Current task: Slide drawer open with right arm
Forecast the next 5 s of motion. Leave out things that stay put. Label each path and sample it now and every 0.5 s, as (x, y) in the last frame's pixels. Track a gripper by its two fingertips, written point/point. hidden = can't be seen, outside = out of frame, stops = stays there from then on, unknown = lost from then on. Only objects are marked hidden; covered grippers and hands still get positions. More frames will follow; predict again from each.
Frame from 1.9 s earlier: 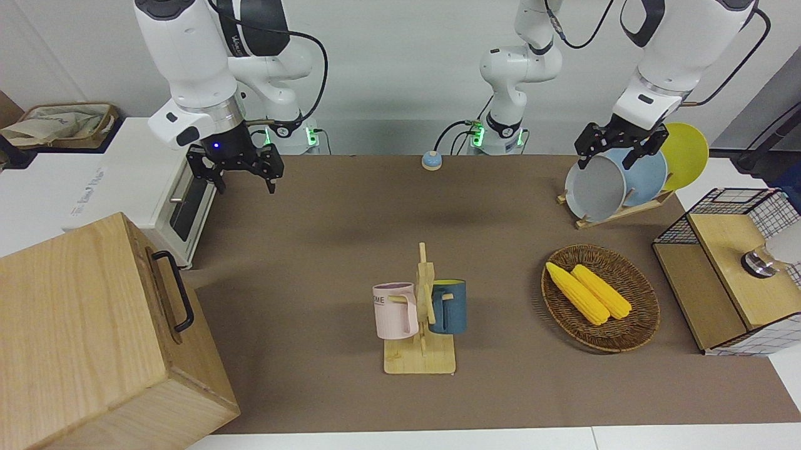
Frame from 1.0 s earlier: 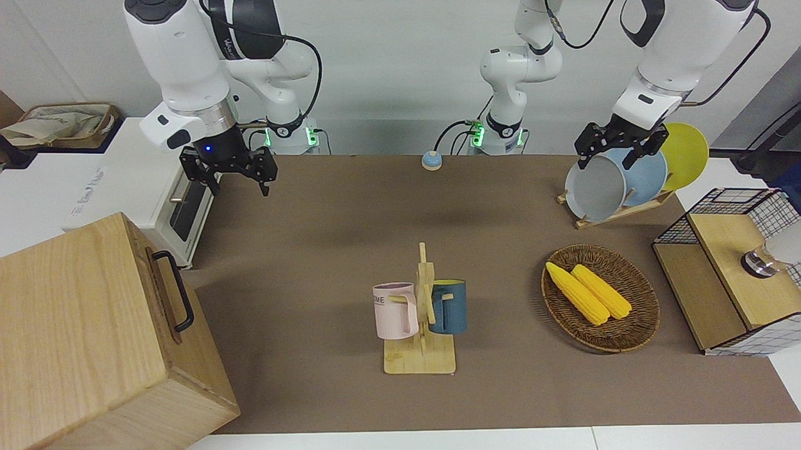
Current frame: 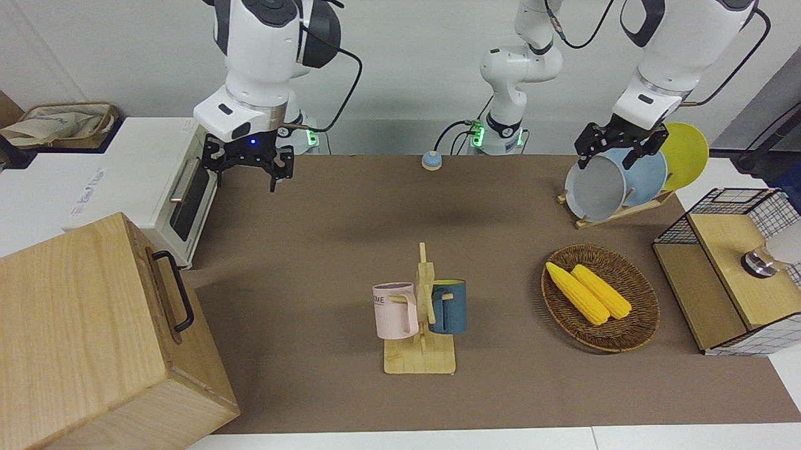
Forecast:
wooden drawer with black handle: (105, 335) (105, 335) (105, 335) (105, 335) (105, 335) (105, 335) (105, 335) (105, 335) (110, 332) (129, 324) (163, 307)
small green packet: hidden hidden hidden hidden hidden hidden hidden hidden hidden (165, 289) (196, 275)
left gripper: (219, 186)/(273, 191) (219, 187)/(272, 195) (222, 219)/(256, 235) (216, 241)/(242, 260) (194, 259)/(214, 282) (175, 272)/(197, 294) (165, 284)/(184, 300) (163, 294)/(173, 303) (170, 293)/(176, 301) (190, 283)/(196, 291) (229, 265)/(234, 273)

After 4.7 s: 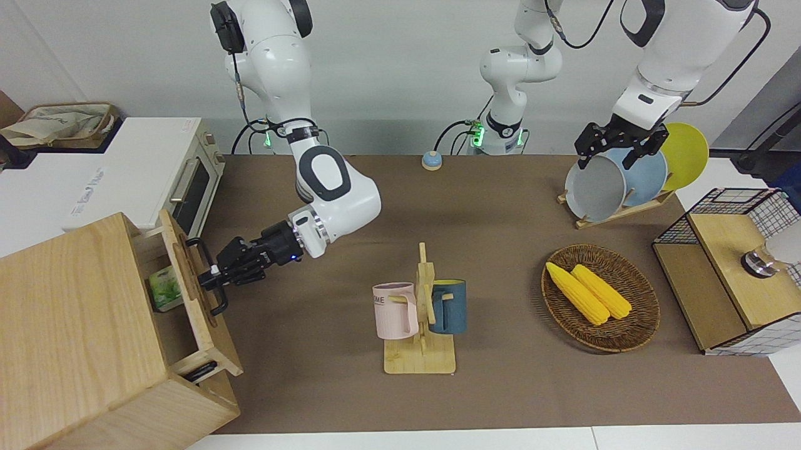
wooden drawer with black handle: (136, 320) (177, 301) (213, 284) (223, 280) stops
small green packet: (165, 289) (211, 269) (252, 251) (262, 246) stops
left gripper: (199, 279)/(204, 286) (244, 259)/(249, 266) (284, 241)/(289, 248) (296, 236)/(301, 243) (298, 235)/(303, 243) (302, 230)/(309, 244) (309, 224)/(318, 244) (319, 217)/(333, 238) (333, 207)/(353, 225) (320, 197)/(355, 209) (285, 194)/(332, 196)

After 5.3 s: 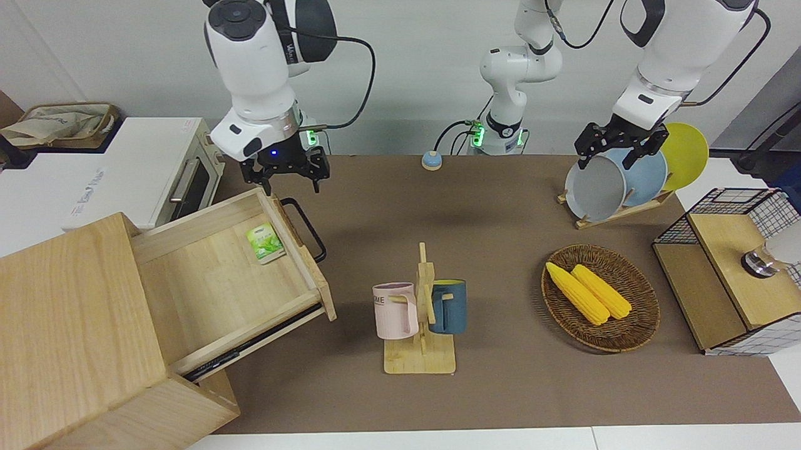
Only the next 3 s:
left gripper: (269, 195)/(318, 193) (251, 200)/(301, 195) (237, 203)/(289, 197) (227, 204)/(279, 198) (209, 200)/(262, 195) stops

